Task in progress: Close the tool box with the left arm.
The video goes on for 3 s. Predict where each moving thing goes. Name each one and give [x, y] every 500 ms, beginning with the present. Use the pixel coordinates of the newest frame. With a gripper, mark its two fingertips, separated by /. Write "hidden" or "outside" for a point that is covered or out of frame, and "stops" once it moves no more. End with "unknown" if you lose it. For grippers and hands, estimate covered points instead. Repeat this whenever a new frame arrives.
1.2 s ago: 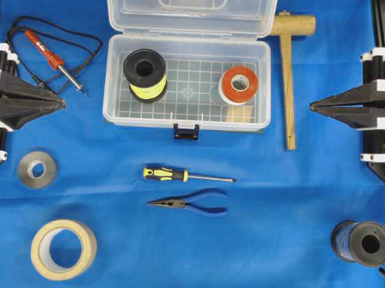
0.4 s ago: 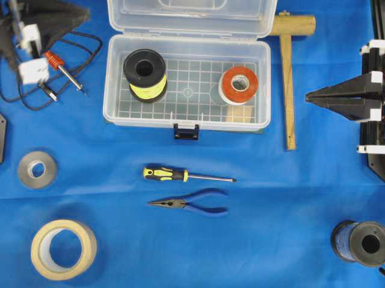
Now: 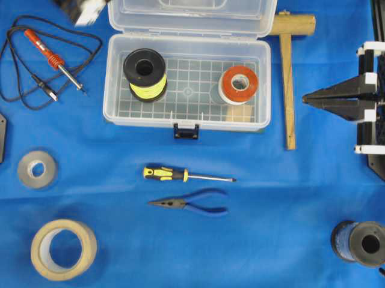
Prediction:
clear plastic tool box lid: [192, 16] [192, 16] [192, 16] [193, 15] [193, 28] [191, 58] [188, 71]
robot's left gripper: outside outside outside outside [152, 7]/[161, 53] [131, 85]/[130, 135] [85, 91]/[75, 147]
robot's right gripper: [331, 88]/[331, 79] [324, 91]/[324, 83] [323, 91]/[323, 83] [322, 89]/[322, 81] [322, 86]/[322, 78] [326, 84]/[326, 76] [327, 83]/[327, 75]

